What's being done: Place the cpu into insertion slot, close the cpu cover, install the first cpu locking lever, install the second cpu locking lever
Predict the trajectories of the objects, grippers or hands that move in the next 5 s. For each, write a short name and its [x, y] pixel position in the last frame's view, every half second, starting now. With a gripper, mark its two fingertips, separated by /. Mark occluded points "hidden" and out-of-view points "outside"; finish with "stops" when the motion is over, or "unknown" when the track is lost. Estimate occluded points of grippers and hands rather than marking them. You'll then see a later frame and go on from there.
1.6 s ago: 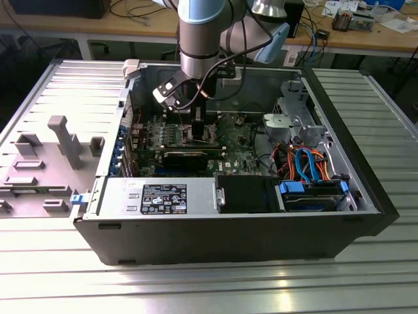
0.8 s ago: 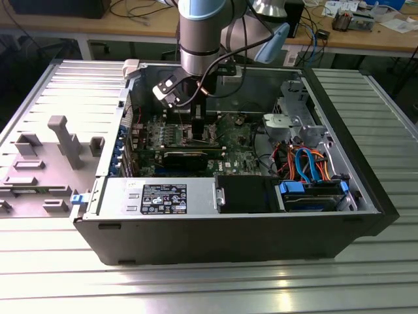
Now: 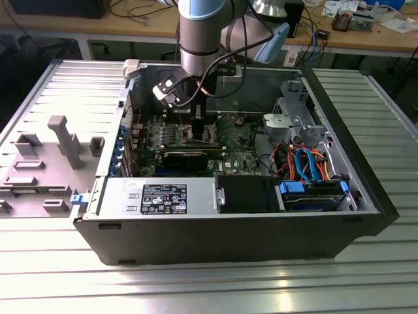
black robot gripper: [197, 138]/[197, 127] [197, 136]/[197, 126] [197, 135]/[197, 124] [197, 130]/[197, 123] [197, 127]/[197, 123] [197, 127]/[197, 124] [197, 127]/[197, 124] [197, 125]/[197, 122] [198, 122]/[198, 119] [198, 119]/[198, 116] [199, 116]/[199, 113]

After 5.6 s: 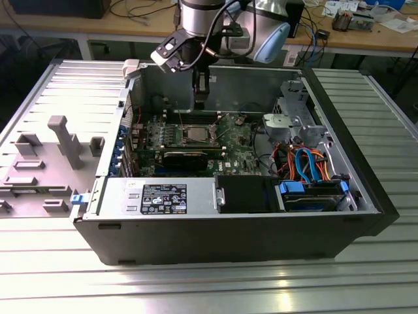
black robot gripper: [199, 109]/[199, 106] [204, 109]/[204, 106] [208, 109]/[208, 106] [211, 109]/[211, 106] [213, 109]/[213, 106] [216, 109]/[216, 106] [219, 110]/[219, 107] [221, 110]/[221, 107] [223, 111]/[223, 107] [227, 111]/[227, 108] [230, 111]/[230, 108]

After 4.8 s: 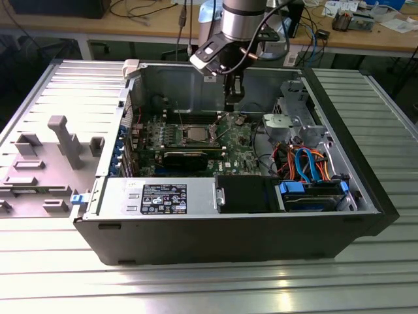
black robot gripper: [229, 111]/[229, 108] [233, 112]/[233, 108] [236, 112]/[236, 109] [238, 113]/[238, 110] [239, 116]/[239, 113] [239, 117]/[239, 114] [238, 119]/[238, 116] stops

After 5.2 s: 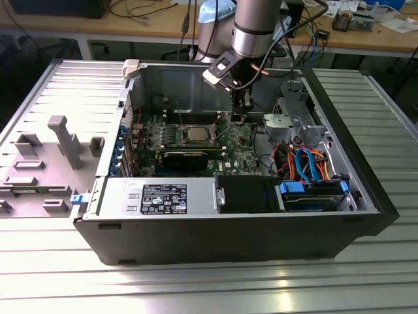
metal CPU socket cover: [221, 126] [220, 126] [220, 125] [219, 125] [218, 124] [218, 124] [217, 124] [216, 124] [214, 123] stops
black robot gripper: [236, 121]/[236, 118] [234, 121]/[234, 118] [233, 121]/[233, 118] [232, 121]/[232, 118] [231, 121]/[231, 118] [230, 121]/[230, 118] [228, 121]/[228, 118] [226, 121]/[226, 118] [224, 121]/[224, 117] [221, 120]/[221, 117] [220, 120]/[220, 117]

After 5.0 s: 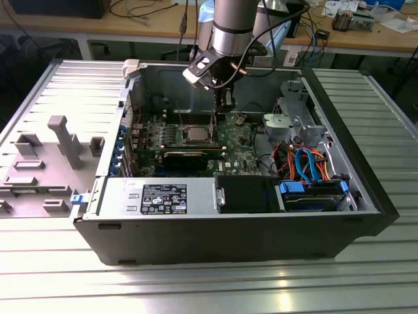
metal CPU socket cover: [212, 123] [204, 130] [199, 133] stops
black robot gripper: [220, 120]/[220, 117] [218, 120]/[218, 117] [215, 120]/[215, 117] [210, 120]/[210, 117] [205, 120]/[205, 117] [200, 120]/[200, 116] [196, 120]/[196, 117] [194, 121]/[194, 118] [193, 121]/[193, 118] [192, 123]/[192, 120] [191, 126]/[191, 122]

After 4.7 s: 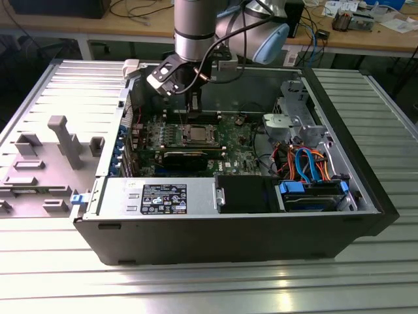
black robot gripper: [192, 124]/[192, 120] [190, 127]/[190, 124] [189, 130]/[189, 126] [189, 132]/[189, 128] [189, 133]/[189, 129] [189, 132]/[189, 128] [189, 127]/[189, 124] [189, 125]/[189, 121] [189, 123]/[189, 120] [193, 123]/[193, 120] [195, 123]/[195, 120]

